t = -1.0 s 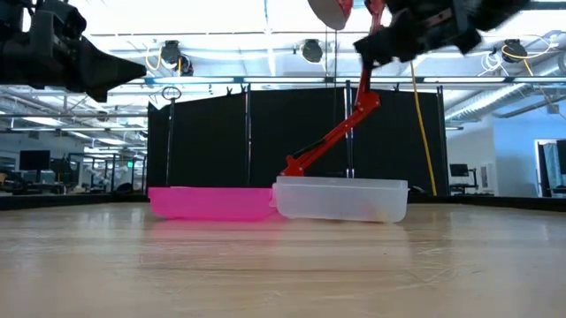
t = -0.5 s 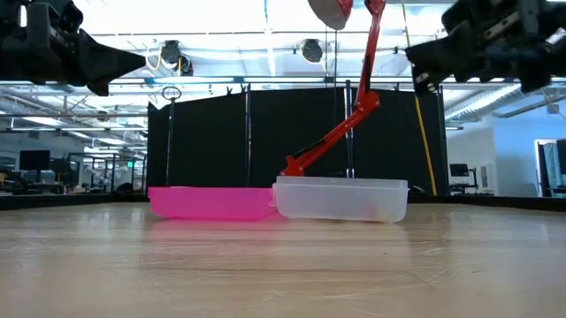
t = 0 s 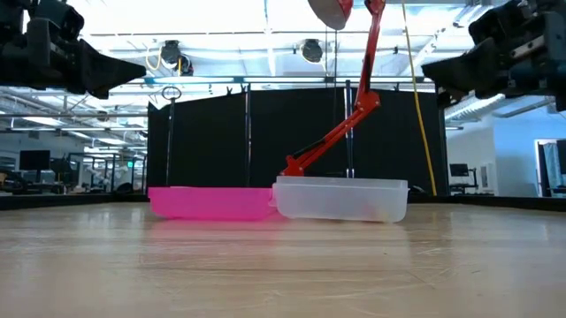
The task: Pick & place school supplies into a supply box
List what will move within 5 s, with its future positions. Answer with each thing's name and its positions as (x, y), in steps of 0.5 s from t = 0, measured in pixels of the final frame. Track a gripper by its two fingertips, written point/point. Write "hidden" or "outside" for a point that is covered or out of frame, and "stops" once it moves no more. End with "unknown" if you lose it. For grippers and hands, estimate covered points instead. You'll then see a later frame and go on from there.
robot's left gripper: (146, 68)/(146, 68) (147, 83)/(147, 83) (140, 56)/(140, 56) (133, 57)/(133, 57) (131, 59)/(131, 59) (121, 55)/(120, 55) (116, 56)/(115, 56) stops
robot's right gripper: (424, 63)/(424, 63) (429, 65)/(429, 65) (435, 49)/(435, 49) (443, 46)/(443, 46) (454, 28)/(454, 28) (461, 32)/(461, 32) stops

